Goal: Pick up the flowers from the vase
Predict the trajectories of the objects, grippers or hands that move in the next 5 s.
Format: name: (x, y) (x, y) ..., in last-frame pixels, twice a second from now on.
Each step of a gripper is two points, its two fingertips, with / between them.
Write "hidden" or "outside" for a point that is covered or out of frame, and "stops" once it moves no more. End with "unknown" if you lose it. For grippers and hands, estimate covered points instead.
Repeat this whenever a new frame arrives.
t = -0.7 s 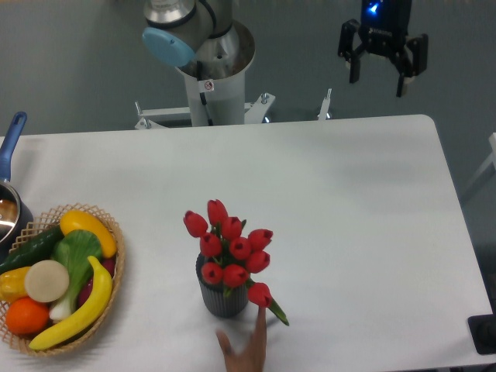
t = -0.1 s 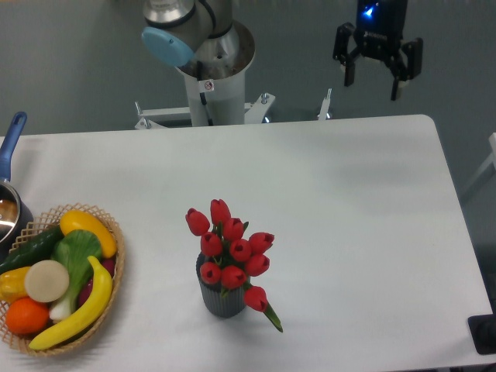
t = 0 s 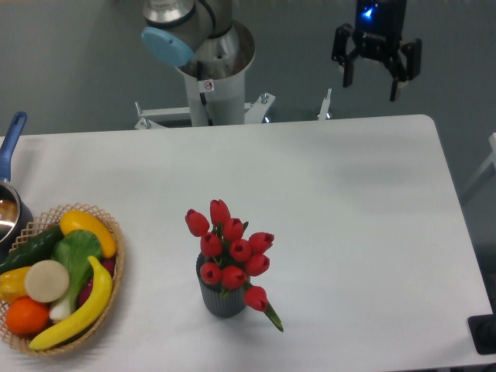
gripper: (391, 98)/(348, 85) (385, 104)/(339, 92) (377, 112)/(330, 101) (363, 123)/(315, 111) (341, 148)/(295, 132) (323, 185)/(278, 167) (287, 213)/(245, 189) (272, 228)/(232, 199) (272, 245)/(233, 214) (263, 258)/(226, 226) (249, 269)/(213, 235)

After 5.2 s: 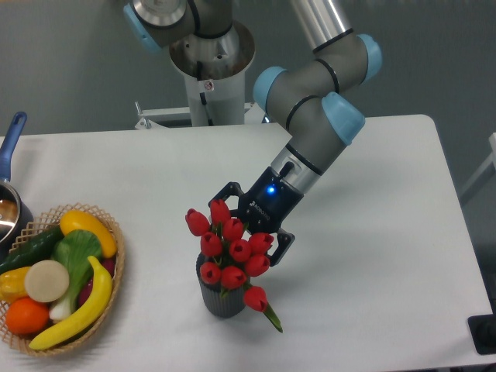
red tulip bouquet: (233, 259) (230, 260) (224, 259) (222, 257) (224, 257) (226, 253) (232, 239) (244, 225) (258, 209) (273, 192) (317, 166)
gripper: (244, 271)/(209, 237) (237, 274)/(203, 237) (232, 272)/(205, 244) (229, 269)/(209, 248) (229, 266)/(211, 247) (227, 264)/(212, 248) (230, 248)/(213, 232) (237, 240)/(217, 223) (256, 231)/(233, 215) (264, 215)/(238, 198) (297, 196)/(270, 182)

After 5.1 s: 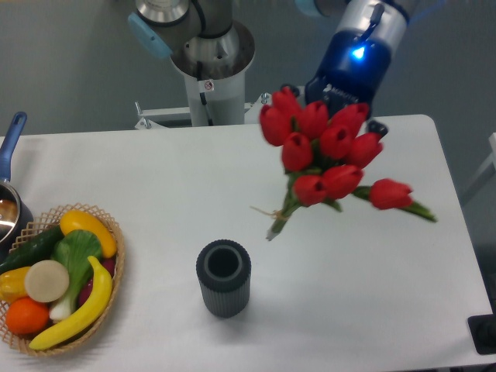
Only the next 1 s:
red tulip bouquet: (326, 160) (400, 137) (430, 135)
gripper: (317, 185)/(289, 172) (395, 155)/(364, 147) (423, 152)/(392, 146)

